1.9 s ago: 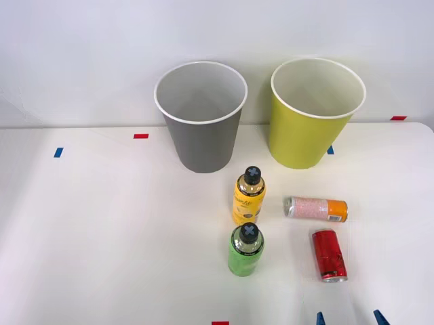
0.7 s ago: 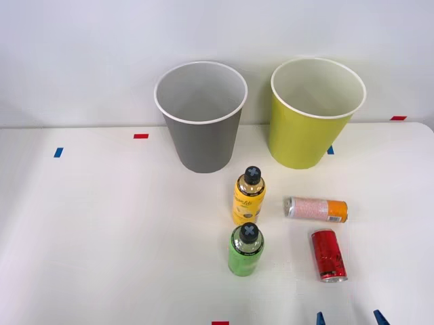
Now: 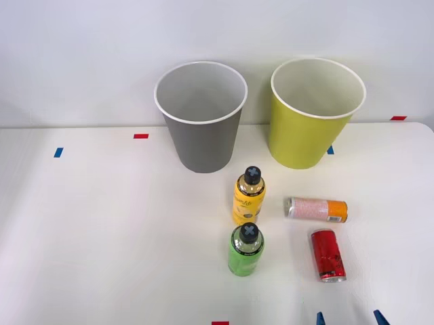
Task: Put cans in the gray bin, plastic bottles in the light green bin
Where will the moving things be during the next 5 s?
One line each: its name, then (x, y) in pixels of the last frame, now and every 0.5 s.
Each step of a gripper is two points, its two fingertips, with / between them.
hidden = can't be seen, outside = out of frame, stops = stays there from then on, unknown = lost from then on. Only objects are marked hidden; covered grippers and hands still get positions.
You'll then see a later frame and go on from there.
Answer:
robot's right gripper: (322, 316)/(375, 314) (322, 316)/(375, 314) (322, 316)/(375, 314) (330, 305)/(385, 302) (327, 279)/(382, 277) (331, 260)/(383, 261) (326, 254)/(376, 258) (330, 245)/(384, 246) (320, 246)/(371, 254) (312, 243)/(359, 252) (304, 239)/(350, 245)

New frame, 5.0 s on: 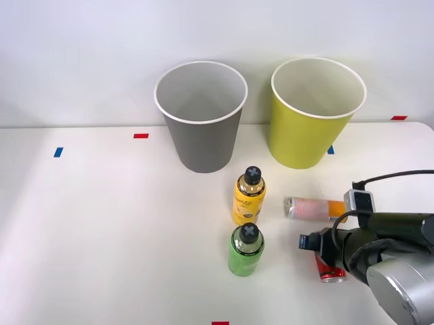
robot's right gripper: (304, 239)/(350, 245) (311, 244)/(358, 248) (308, 246)/(354, 250) (307, 246)/(352, 250) (305, 245)/(350, 248) (307, 246)/(353, 249) (302, 247)/(347, 250) (298, 245)/(342, 248) (302, 245)/(338, 246) (318, 243)/(322, 243) (327, 243)/(328, 243)

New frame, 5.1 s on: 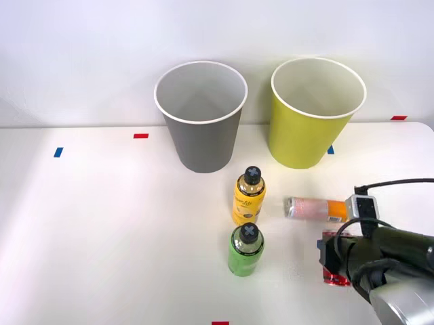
red can: (337, 258) (335, 225) (330, 183) (318, 133) (299, 92) (276, 72) (238, 59) (216, 48) (201, 55) hidden hidden
robot's right gripper: (331, 243)/(332, 243) (330, 208)/(331, 208) (327, 167)/(328, 167) (321, 108)/(323, 108) (302, 67)/(304, 67) (275, 48)/(276, 48) (232, 39)/(233, 39) (210, 30)/(211, 30) (194, 37)/(196, 37) (179, 37)/(209, 33) (167, 37)/(214, 30)

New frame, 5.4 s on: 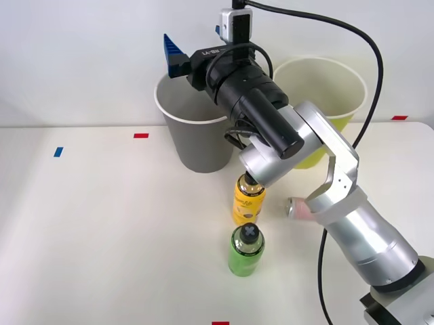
robot's right gripper: (168, 36)/(216, 28) (194, 8)/(246, 1) (242, 33)/(293, 29) (282, 87)/(329, 86) (303, 128)/(348, 131) (320, 174)/(365, 177) (333, 228)/(387, 224) (336, 260)/(390, 258) (332, 286)/(389, 284) (336, 305)/(395, 304) (326, 309)/(385, 304)

